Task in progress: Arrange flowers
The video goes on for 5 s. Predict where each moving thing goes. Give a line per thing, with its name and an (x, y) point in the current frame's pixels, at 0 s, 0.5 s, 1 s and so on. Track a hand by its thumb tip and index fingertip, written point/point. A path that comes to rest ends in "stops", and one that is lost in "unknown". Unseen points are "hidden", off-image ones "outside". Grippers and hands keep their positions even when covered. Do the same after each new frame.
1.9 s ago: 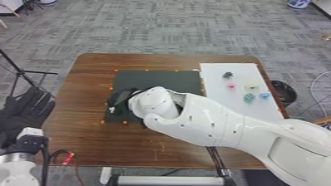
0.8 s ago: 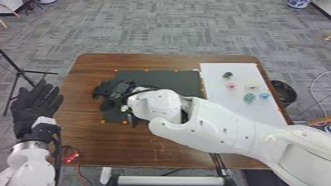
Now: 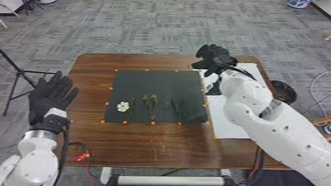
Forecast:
pale teal flower: hidden hidden (250, 98) (251, 99) (250, 102) (225, 92) (171, 78) (134, 76) (124, 80) (125, 84) (128, 88)
left hand: (42, 79)/(59, 71) (56, 67)/(74, 61) (63, 64)/(81, 58) (62, 64)/(81, 57) (52, 67)/(73, 60) (35, 82)/(55, 74) (31, 92)/(51, 83) (30, 94)/(49, 84) (34, 89)/(52, 79) (36, 86)/(55, 75) (37, 83)/(57, 72)
right hand: (192, 66)/(197, 55) (241, 87)/(234, 85) (247, 97)/(242, 97) (253, 103)/(249, 103) (253, 105)/(249, 105) (229, 96)/(225, 94) (176, 81)/(172, 78) (139, 78)/(136, 75) (127, 81)/(122, 76) (127, 85)/(122, 80) (130, 89)/(125, 84)

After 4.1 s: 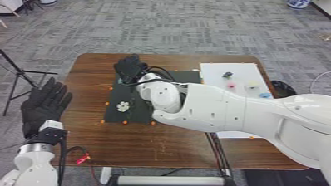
pale teal flower: (123, 81) (126, 85) (129, 89) (130, 91) stops
left hand: (35, 88)/(53, 78) (36, 85)/(55, 75) (37, 82)/(57, 72) (38, 81)/(58, 70) (37, 81)/(58, 70) (38, 82)/(58, 71) (41, 84)/(61, 75) (51, 71)/(70, 63) (57, 65)/(76, 58) (62, 62)/(81, 56) (66, 58)/(85, 53)
right hand: (126, 82)/(120, 77) (128, 86)/(123, 81) (130, 90)/(126, 85) (132, 92)/(128, 87) (132, 93)/(129, 87) (132, 88)/(129, 80) (131, 75)/(128, 63) (195, 70)/(195, 59) (225, 79)/(225, 70) (244, 91)/(242, 84) (262, 104)/(259, 98)

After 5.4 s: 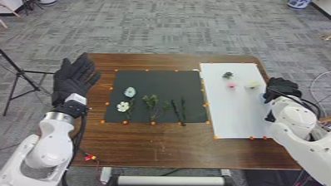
blue flower: (265, 96) (264, 98) (263, 99) (213, 79) (159, 83) (143, 87) (147, 95) (149, 96) (149, 95) hidden hidden
left hand: (66, 59)/(85, 53) (63, 59)/(84, 53) (57, 60)/(80, 55) (54, 66)/(76, 60) (53, 65)/(75, 59) (53, 62)/(74, 56) (52, 60)/(74, 55) (46, 61)/(69, 55) (44, 61)/(66, 54) stops
right hand: (266, 102)/(264, 96) (264, 104)/(263, 99) (262, 105)/(260, 100) (215, 83)/(213, 77) (162, 85)/(159, 80) (145, 88)/(142, 84) (149, 94)/(145, 90) (151, 95)/(146, 91) (150, 95)/(145, 90) (148, 95)/(143, 89) (148, 94)/(144, 86)

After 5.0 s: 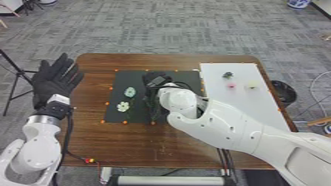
pink flower: (232, 86) (232, 86) hidden (232, 86) (232, 86) (232, 90) (233, 96) (229, 87) (183, 81) (160, 92) (160, 95)
left hand: (44, 60)/(65, 53) (44, 60)/(65, 54) (49, 60)/(70, 54) (50, 56)/(70, 50) (50, 57)/(69, 51) (50, 58)/(70, 51) (50, 58)/(70, 51) (50, 58)/(69, 52) (52, 59)/(71, 53) (55, 58)/(75, 52) (56, 58)/(76, 52)
right hand: (148, 94)/(144, 86) (148, 92)/(145, 83) (176, 80)/(175, 72) (227, 84)/(223, 82) (237, 88)/(233, 87) (236, 92)/(232, 90) (235, 96)/(231, 94) (230, 87)/(226, 85) (186, 81)/(182, 78) (163, 92)/(158, 88) (164, 95)/(159, 91)

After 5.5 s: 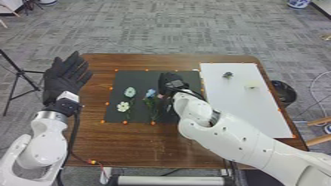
cream flower: (252, 85) (252, 85) (252, 85) (252, 85) hidden (252, 86) (252, 89) (242, 84) (207, 74) (183, 80) (180, 92)
left hand: (57, 57)/(77, 52) (57, 57)/(78, 51) (57, 56)/(77, 51) (51, 58)/(71, 52) (44, 61)/(64, 54) stops
right hand: (165, 96)/(160, 92) (164, 98)/(160, 94) (165, 98)/(159, 92) (182, 75)/(185, 67) (243, 72)/(235, 70) (254, 86)/(248, 86) (256, 91)/(253, 91) (247, 86)/(245, 83) (211, 76)/(207, 69) (187, 81)/(181, 75) (185, 92)/(178, 87)

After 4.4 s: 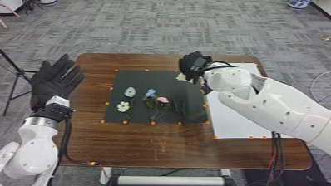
cream flower: (183, 78) (181, 90) (176, 92) (176, 94) stops
dark blue-green flower: hidden (228, 75) (228, 75) (228, 75) (228, 75) hidden (228, 75) (228, 75) (227, 77) (227, 82) (218, 82)
left hand: (46, 61)/(67, 54) (44, 60)/(65, 54) (44, 60)/(65, 53) (42, 59)/(64, 52) (40, 59)/(61, 52) (39, 60)/(60, 53) (39, 60)/(60, 53) (40, 61)/(60, 54) (43, 61)/(63, 55) stops
right hand: (188, 79)/(182, 72) (185, 90)/(179, 84) (181, 92)/(174, 86) (181, 93)/(173, 88) (180, 95)/(172, 89) (181, 93)/(172, 86) (215, 78)/(208, 74) (231, 77)/(227, 75) (232, 81)/(228, 77) (232, 84)/(228, 81) (223, 84)/(219, 82)

